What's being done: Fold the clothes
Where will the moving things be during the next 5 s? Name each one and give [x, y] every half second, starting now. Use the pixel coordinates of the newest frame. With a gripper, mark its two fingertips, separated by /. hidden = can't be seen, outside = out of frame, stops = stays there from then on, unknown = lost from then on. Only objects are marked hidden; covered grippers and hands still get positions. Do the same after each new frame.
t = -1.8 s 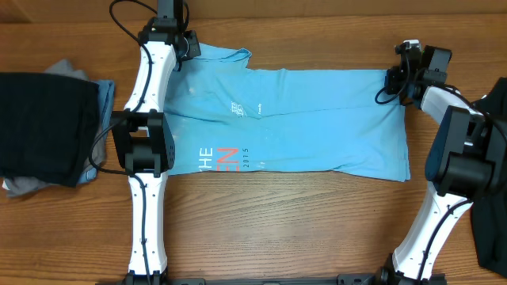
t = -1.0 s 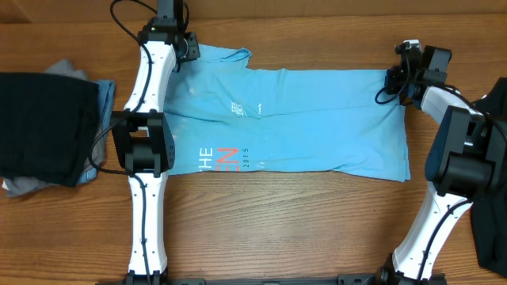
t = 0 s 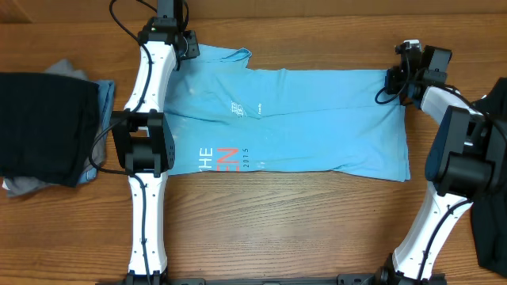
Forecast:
robot's left gripper: [181, 51]/[190, 48] [184, 54]/[194, 52] [185, 52]/[193, 51] [189, 51]/[195, 50] [188, 55]/[195, 54] [189, 55]/[189, 55] [184, 50]/[184, 50] [175, 42]/[176, 42] [168, 41]/[168, 41] [176, 32]/[176, 32] [193, 57]/[193, 57]
robot's right gripper: [393, 75]/[393, 75] [393, 75]/[393, 75] [393, 75]/[393, 75] [393, 75]/[393, 75] [393, 75]/[393, 75] [393, 75]/[393, 75] [394, 74]/[394, 74] [396, 71]/[396, 71] [397, 62]/[397, 62] [399, 57]/[399, 57] [391, 75]/[391, 75]

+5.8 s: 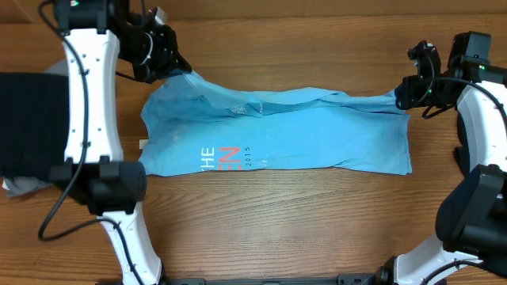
robot's left gripper: [190, 69]/[190, 69] [198, 85]/[198, 85] [191, 116]/[191, 116] [183, 129]/[183, 129] [159, 127]/[159, 127] [148, 130]/[148, 130] [148, 133]/[148, 133] [147, 134]/[147, 134] [120, 147]/[157, 133] [201, 104]/[201, 104] [199, 107]/[222, 103]
robot's right gripper: [397, 95]/[397, 95] [396, 108]/[397, 108] [395, 119]/[395, 119] [397, 130]/[397, 130] [398, 138]/[399, 138] [409, 138]/[410, 138] [409, 140]/[409, 140] [399, 132]/[423, 139] [393, 118]/[411, 125] [376, 132]/[378, 134] [379, 142]/[382, 145]

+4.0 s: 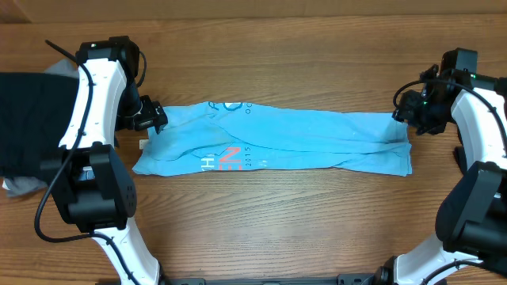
robot's left gripper: [120, 147]/[157, 133] [201, 104]/[201, 104] [199, 107]/[222, 103] [193, 107]/[228, 101] stops
robot's right gripper: [393, 118]/[411, 125] [376, 132]/[378, 134] [379, 142]/[382, 145] [377, 151]/[382, 156] [375, 151]/[382, 159] [378, 154]/[378, 154] [379, 161]/[379, 161] [383, 156]/[383, 156] [381, 166]/[381, 166] [372, 156]/[397, 174] [395, 141]/[395, 141]

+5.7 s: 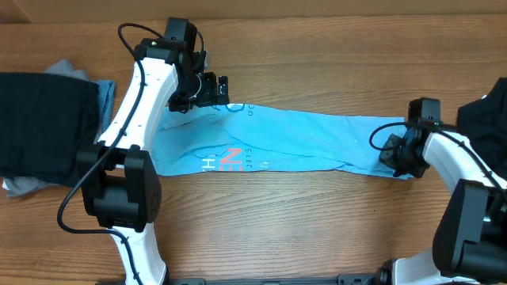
robot's left gripper: [192, 107]/[227, 101] [192, 107]/[227, 101] [193, 106]/[228, 100] [208, 106]/[240, 97] [204, 107]/[237, 97] [195, 110]/[224, 105] [174, 140]/[204, 143] [173, 142]/[210, 144] [196, 147]/[221, 153] [203, 150]/[225, 161] [198, 151]/[217, 161]
robot's right gripper: [393, 165]/[393, 165] [402, 150]/[405, 152] [388, 139]/[422, 156] [388, 139]/[422, 156] [391, 125]/[424, 142] [431, 86]/[470, 103] [432, 90]/[472, 107] stops

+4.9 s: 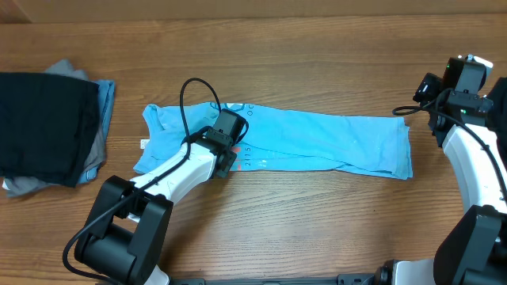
robot's left gripper: [201, 150]/[218, 160] [202, 143]/[221, 153] [205, 146]/[222, 155] [206, 142]/[213, 146] [204, 140]/[214, 145] [213, 146]/[225, 152] [215, 143]/[227, 149] [214, 146]/[227, 153] [212, 149]/[214, 150] [210, 160]/[211, 160] [218, 170]/[221, 171]

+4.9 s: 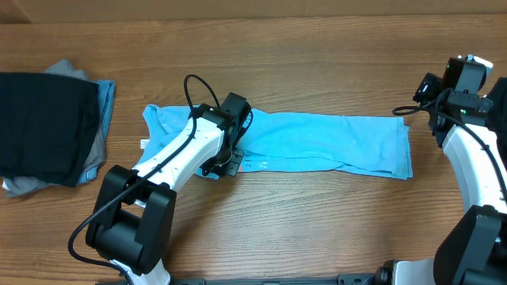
robot's left gripper: [218, 170]/[220, 171] [215, 158]/[233, 163] [220, 125]/[220, 125] [201, 146]/[202, 146] [204, 129]/[204, 129] [176, 128]/[176, 128] [173, 147]/[173, 147] [176, 140]/[176, 140] [205, 156]/[223, 162] [213, 166]/[227, 174] [216, 167]/[229, 176]

